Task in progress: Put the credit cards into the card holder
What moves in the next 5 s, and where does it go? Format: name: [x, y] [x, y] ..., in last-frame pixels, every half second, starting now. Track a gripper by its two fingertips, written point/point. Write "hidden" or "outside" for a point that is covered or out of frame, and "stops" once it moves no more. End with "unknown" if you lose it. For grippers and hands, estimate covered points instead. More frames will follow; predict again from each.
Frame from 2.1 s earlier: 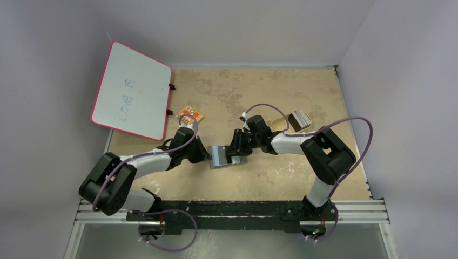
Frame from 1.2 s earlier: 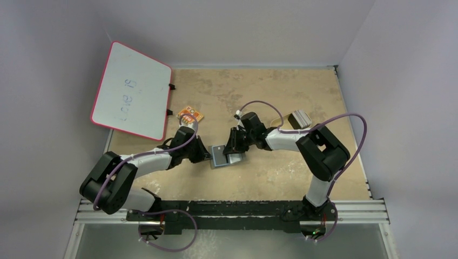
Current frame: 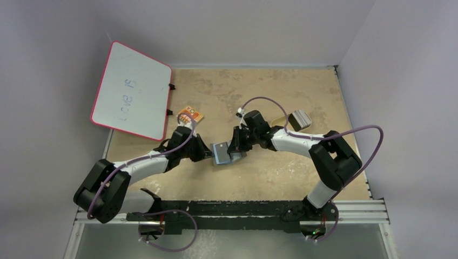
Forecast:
robot's left gripper: [213, 154]/[214, 154] [216, 153]/[217, 153] [216, 154]/[216, 154] [218, 152]/[220, 150] [220, 151]/[223, 149] [221, 152]/[223, 150] [219, 152]/[222, 150] [218, 152]/[222, 150] [218, 152]/[223, 149] [219, 152]/[223, 150] [220, 152]/[220, 152]

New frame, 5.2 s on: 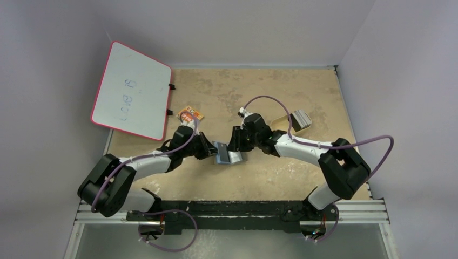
black credit card: [223, 152] hidden hidden hidden [233, 155] stops
robot's left gripper: [219, 151]/[220, 151] [218, 151]/[219, 151] [217, 153]/[218, 152] [216, 153]/[217, 153] [215, 154]/[217, 154] [210, 152]/[214, 151] [208, 150]/[214, 148] [209, 151]/[216, 148] [211, 152]/[221, 149] stops
robot's right gripper: [227, 149]/[233, 148] [217, 155]/[226, 154] [222, 154]/[229, 152] [225, 155]/[232, 154] [232, 156]/[238, 155] [234, 153]/[241, 152] [259, 117]/[271, 116] [274, 117]/[289, 115] [289, 119]/[304, 117] [294, 121]/[308, 118] [298, 121]/[311, 119]

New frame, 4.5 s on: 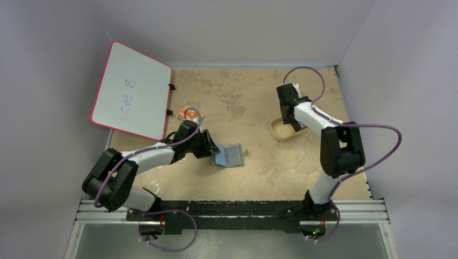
black credit card: [294, 122] [296, 122] [296, 122] [296, 122] [296, 121] [289, 116] [279, 110] [242, 132] [231, 146] [233, 154] [234, 154]
robot's left gripper: [214, 153]/[219, 151] [214, 152]/[220, 150] [215, 152]/[221, 150] [215, 150]/[221, 148] [215, 150]/[221, 148] [213, 152]/[219, 149] [212, 151]/[216, 150] [209, 153]/[213, 152] [206, 156]/[212, 154] [204, 157]/[210, 155] [205, 158]/[207, 157]
robot's right gripper: [294, 121]/[308, 118] [298, 121]/[310, 119] [299, 119]/[307, 117] [300, 118]/[303, 118] [299, 118]/[299, 118] [295, 114]/[295, 114] [282, 110]/[282, 110] [246, 132]/[246, 132] [235, 149]/[235, 149] [238, 155]/[238, 155] [239, 154]/[239, 154]

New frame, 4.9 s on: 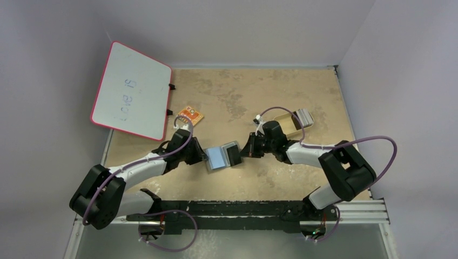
black credit card: [234, 155] [232, 153] [230, 153] [229, 154] [230, 154] [230, 155] [229, 155] [226, 155] [221, 156] stops
robot's right gripper: [239, 154]/[239, 154] [236, 151]/[236, 151] [233, 152]/[233, 152] [233, 153]/[233, 153] [235, 153]/[235, 153] [235, 156]/[235, 156] [232, 155]/[232, 155] [227, 156]/[227, 156] [223, 156]/[225, 156] [221, 157]/[223, 157] [225, 147]/[231, 147]

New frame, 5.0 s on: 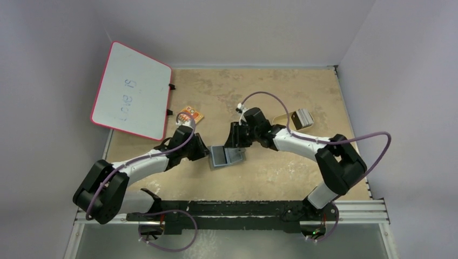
black credit card: [296, 120] [296, 120] [296, 120] [297, 120] [300, 120] [298, 120] [263, 125] [232, 130] [226, 134] [221, 141] [218, 149]
robot's left gripper: [207, 153]/[210, 152] [202, 146]/[214, 142] [202, 151]/[214, 148] [203, 151]/[215, 149] [204, 151]/[216, 149] [205, 150]/[216, 148] [211, 144]/[220, 140] [218, 137]/[225, 133] [218, 136]/[222, 133] [219, 138]/[219, 137] [214, 151]/[214, 151]
robot's right gripper: [226, 145]/[232, 145] [264, 107]/[277, 107] [287, 116]/[300, 114] [299, 119]/[309, 117] [303, 117]/[306, 117] [301, 115]/[301, 115] [262, 115]/[262, 115] [235, 129]/[235, 129] [229, 133]/[229, 133] [229, 133]/[232, 133] [220, 136]/[226, 135]

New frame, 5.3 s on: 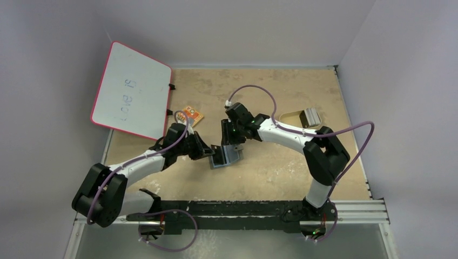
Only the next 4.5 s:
robot's right gripper: [223, 143]/[230, 142] [231, 145]/[236, 144] [235, 147]/[238, 147] [236, 149]/[239, 148] stops

